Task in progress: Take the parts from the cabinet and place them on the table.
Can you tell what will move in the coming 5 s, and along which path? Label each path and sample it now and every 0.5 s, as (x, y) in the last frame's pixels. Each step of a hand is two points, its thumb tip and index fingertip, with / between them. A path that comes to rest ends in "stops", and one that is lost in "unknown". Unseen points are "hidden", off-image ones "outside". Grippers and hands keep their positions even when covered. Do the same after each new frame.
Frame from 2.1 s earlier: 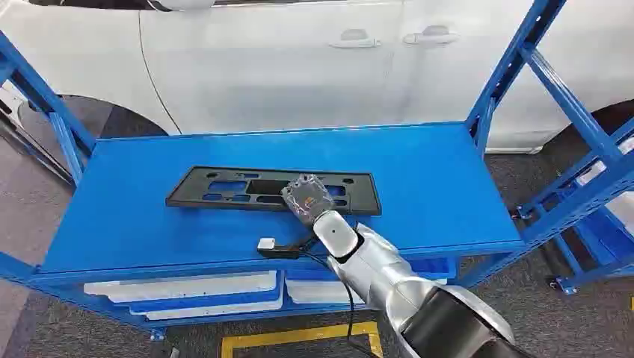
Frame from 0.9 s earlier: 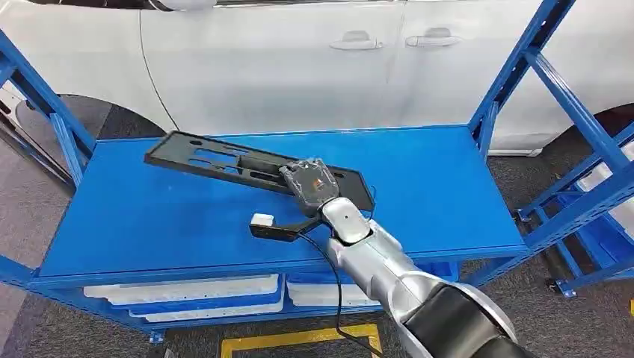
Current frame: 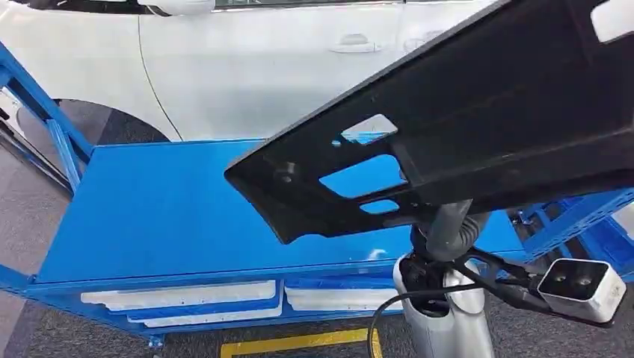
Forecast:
black plastic license plate bracket: (471, 127) (411, 150) (412, 152) (413, 153) (414, 154) (416, 152) (428, 154) (444, 158) (461, 168) (469, 183) (452, 178)
right robot hand: (463, 197)/(459, 156) (380, 232)/(390, 199) (376, 238)/(388, 205) (372, 244)/(386, 211) (369, 250)/(384, 217) (377, 251)/(391, 218) (387, 256)/(401, 222) (401, 260)/(416, 226) (415, 267)/(430, 232) (421, 274)/(434, 237) (401, 278)/(416, 242)

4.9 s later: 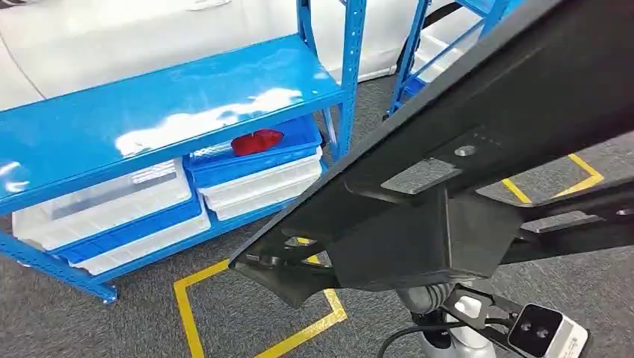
black plastic license plate bracket: (454, 178) (443, 180) (447, 188) (451, 188) (453, 184) (448, 176) (434, 168) (423, 160) (414, 154) (408, 149) (404, 147)
right robot hand: (403, 277)/(418, 241) (392, 281)/(406, 246) (394, 285)/(408, 250) (399, 283)/(413, 248) (397, 279)/(411, 244) (393, 274)/(407, 240) (384, 271)/(398, 237) (376, 269)/(391, 235) (368, 269)/(384, 234) (362, 267)/(378, 232) (359, 264)/(375, 230)

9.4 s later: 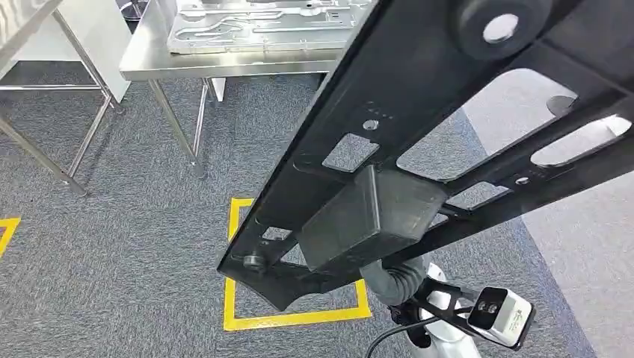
black plastic license plate bracket: (412, 141) (413, 142) (415, 143) (415, 144) (418, 143) (419, 143) (418, 146) (413, 149) (414, 145) (406, 138) (391, 127)
right robot hand: (367, 260)/(382, 225) (367, 261)/(383, 227) (368, 263)/(384, 228) (368, 263)/(384, 229) (370, 264)/(385, 229) (370, 264)/(386, 229) (370, 267)/(386, 233) (367, 272)/(383, 237) (366, 268)/(382, 234) (358, 262)/(373, 228) (348, 251)/(364, 216)

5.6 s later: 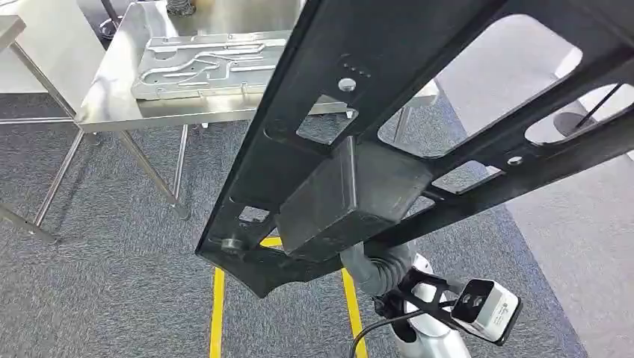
black plastic license plate bracket: (393, 123) (392, 123) (398, 125) (404, 127) (410, 129) (417, 129) (422, 125) (422, 125) (423, 125) (430, 122) (440, 119)
right robot hand: (349, 245)/(365, 211) (349, 245)/(365, 211) (352, 248)/(368, 214) (355, 252)/(371, 217) (358, 255)/(374, 220) (362, 259)/(378, 224) (366, 255)/(381, 221) (366, 255)/(382, 221) (366, 255)/(382, 221) (371, 252)/(387, 217) (377, 248)/(393, 214)

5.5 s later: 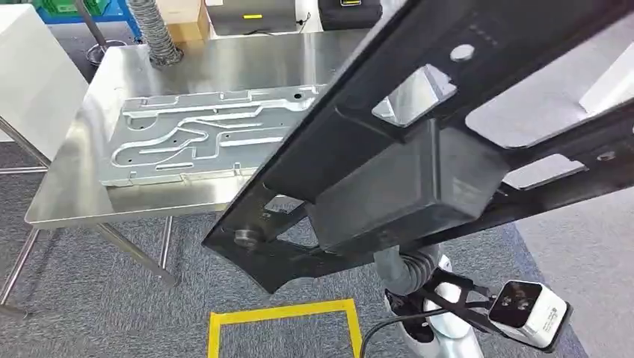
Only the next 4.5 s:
black plastic license plate bracket: (449, 116) (454, 126) (447, 122) (443, 122) (444, 127) (450, 137) (455, 141) (460, 139) (446, 135) (470, 118)
right robot hand: (382, 244)/(398, 210) (386, 249)/(402, 215) (384, 243)/(400, 208) (384, 242)/(400, 207) (386, 245)/(402, 210) (389, 254)/(405, 220) (392, 257)/(408, 223) (394, 256)/(410, 222) (389, 252)/(405, 218) (421, 225)/(435, 190)

